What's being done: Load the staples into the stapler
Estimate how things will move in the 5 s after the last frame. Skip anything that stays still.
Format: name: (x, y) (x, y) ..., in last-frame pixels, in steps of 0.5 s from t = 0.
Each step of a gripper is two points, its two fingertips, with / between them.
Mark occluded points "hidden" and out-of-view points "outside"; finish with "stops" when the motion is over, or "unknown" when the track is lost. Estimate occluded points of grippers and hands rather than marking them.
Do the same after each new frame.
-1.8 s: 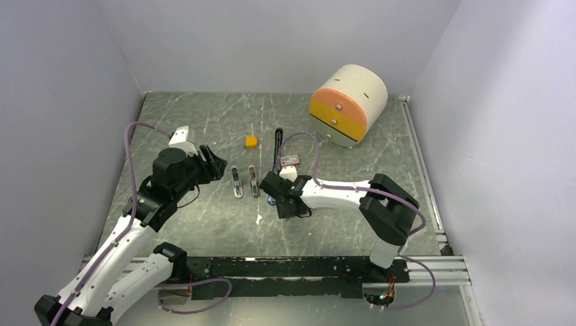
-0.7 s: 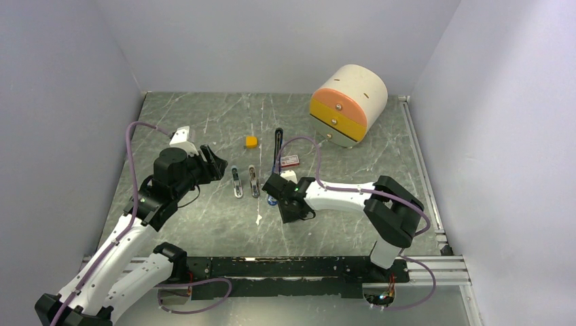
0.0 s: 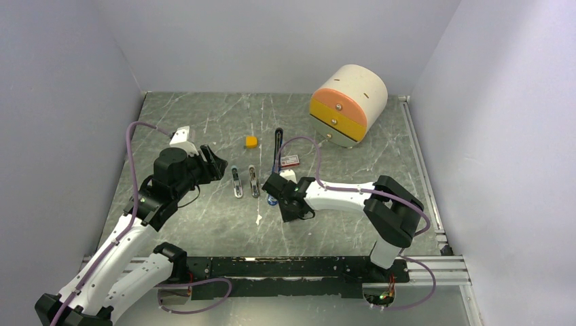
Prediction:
robot's left gripper: (211, 164)/(226, 162) (211, 164)/(226, 162) (200, 165)/(215, 162) (190, 170)/(206, 166) stops
robot's right gripper: (287, 219)/(291, 218) (288, 217)/(290, 217) (268, 192)/(270, 192) (254, 186)/(257, 185) stops

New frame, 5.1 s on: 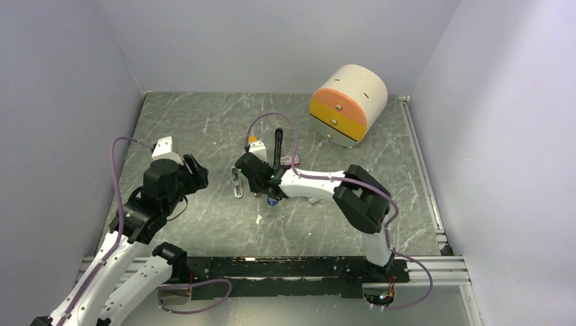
robot's right gripper: (254, 182)/(257, 181) (253, 184)/(256, 183) (253, 184)/(256, 184) (253, 184)/(256, 184) (253, 185)/(256, 184) (254, 186)/(257, 185) (254, 186)/(257, 185) (254, 186)/(258, 185) (254, 185)/(259, 184) (269, 172)/(274, 171) (306, 185)/(314, 185)

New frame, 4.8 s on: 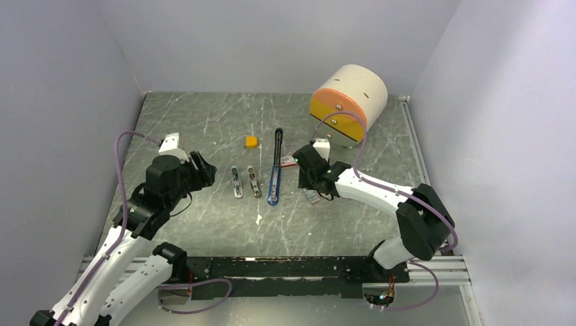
robot's right gripper: (303, 181)/(314, 182) (306, 189)/(312, 187) (305, 189)/(312, 187) (305, 191)/(312, 188) (306, 190)/(310, 188) (306, 188)/(311, 186) (292, 198)/(297, 195) (287, 212)/(294, 206) (288, 202)/(298, 200) (291, 208)/(300, 206) (291, 214)/(301, 211)

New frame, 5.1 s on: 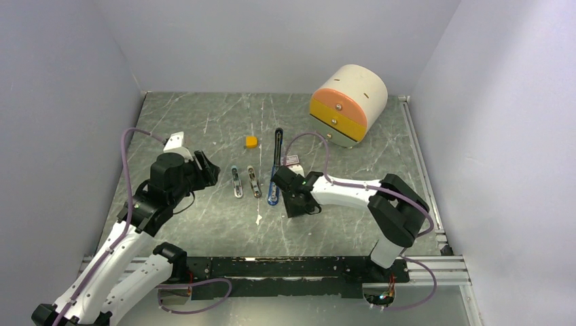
robot's left gripper: (203, 170)/(219, 168) (204, 170)/(219, 167) (204, 170)/(220, 167) (204, 170)/(219, 167) (191, 171)/(207, 168) (185, 175)/(202, 171) stops
robot's right gripper: (292, 215)/(302, 212) (289, 213)/(297, 211) (292, 211)/(295, 210) (288, 204)/(291, 203) (249, 176)/(252, 176) (235, 177)/(238, 177) (236, 182)/(238, 181) stops

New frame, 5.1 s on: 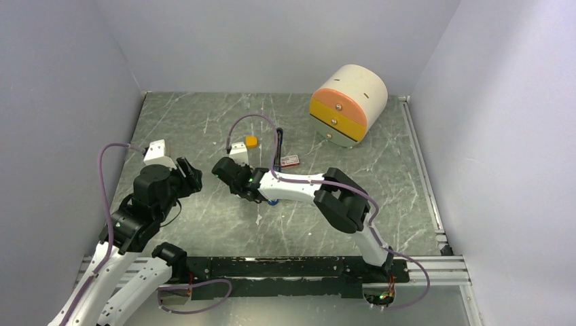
robot's left gripper: (184, 175)/(200, 171) (184, 175)/(200, 171) (184, 175)/(201, 171) (184, 175)/(201, 171) (184, 175)/(201, 171) (188, 175)/(205, 172) (214, 180)/(233, 179) (229, 183)/(246, 180) (238, 193)/(250, 190) (240, 199)/(252, 195) (252, 205)/(259, 202)
robot's right gripper: (236, 183)/(238, 182) (236, 183)/(239, 182) (237, 186)/(240, 185) (237, 186)/(240, 185) (235, 185)/(241, 184) (239, 166)/(251, 164) (275, 141)/(293, 141) (273, 132)/(287, 131) (274, 131)/(282, 130) stops

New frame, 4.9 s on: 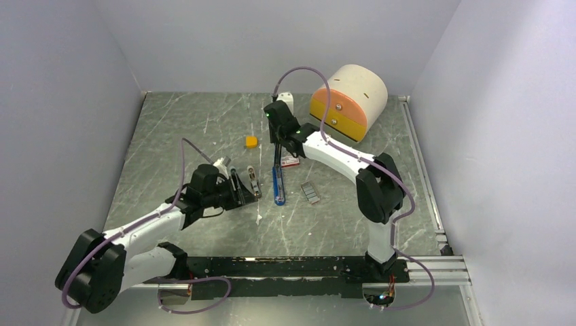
long blue and black stapler: (278, 169) (278, 172) (278, 175) (280, 178) (281, 181) (282, 183) (281, 184) (278, 184) (276, 183) hidden hidden
robot's left gripper: (249, 202)/(257, 199) (266, 213)/(271, 212) (272, 206)/(276, 205) (278, 202)/(281, 202) (280, 202)/(282, 201) (281, 201)/(283, 200) (280, 201)/(282, 200) (273, 203)/(276, 202) (261, 202)/(264, 201) (253, 197)/(256, 195) (250, 198)/(254, 196)
robot's right gripper: (275, 134)/(282, 133) (272, 137)/(279, 136) (272, 141)/(278, 140) (272, 146)/(279, 145) (278, 158)/(285, 157) (280, 166)/(287, 165) (282, 183)/(288, 182) (279, 191)/(285, 189) stops

